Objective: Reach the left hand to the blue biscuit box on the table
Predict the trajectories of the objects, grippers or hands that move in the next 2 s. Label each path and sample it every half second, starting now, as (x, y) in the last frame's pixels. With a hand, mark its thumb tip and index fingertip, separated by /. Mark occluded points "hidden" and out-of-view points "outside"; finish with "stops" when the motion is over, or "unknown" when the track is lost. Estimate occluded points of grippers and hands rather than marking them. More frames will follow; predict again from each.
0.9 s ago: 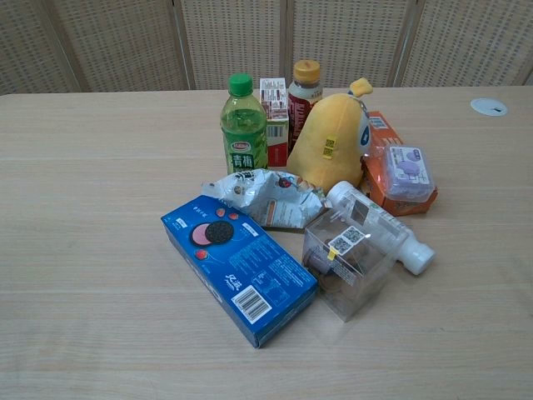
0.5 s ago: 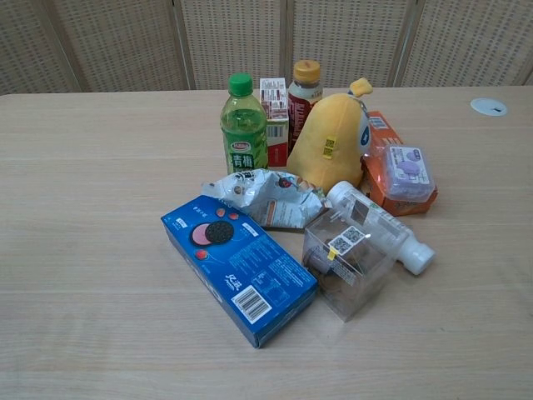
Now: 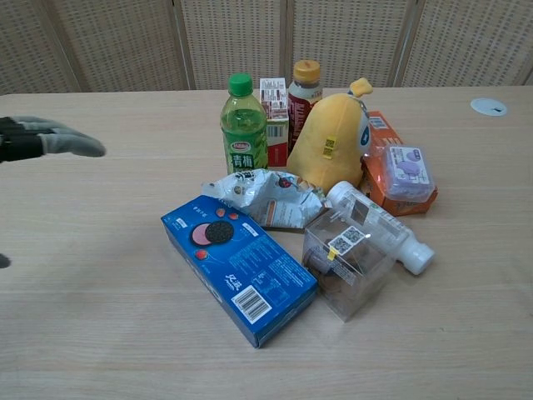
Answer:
five-fingered robot hand: (8, 262)/(102, 152) (106, 279)/(207, 190) (180, 296)/(275, 228) (203, 296)/(285, 243) (217, 295)/(291, 252)

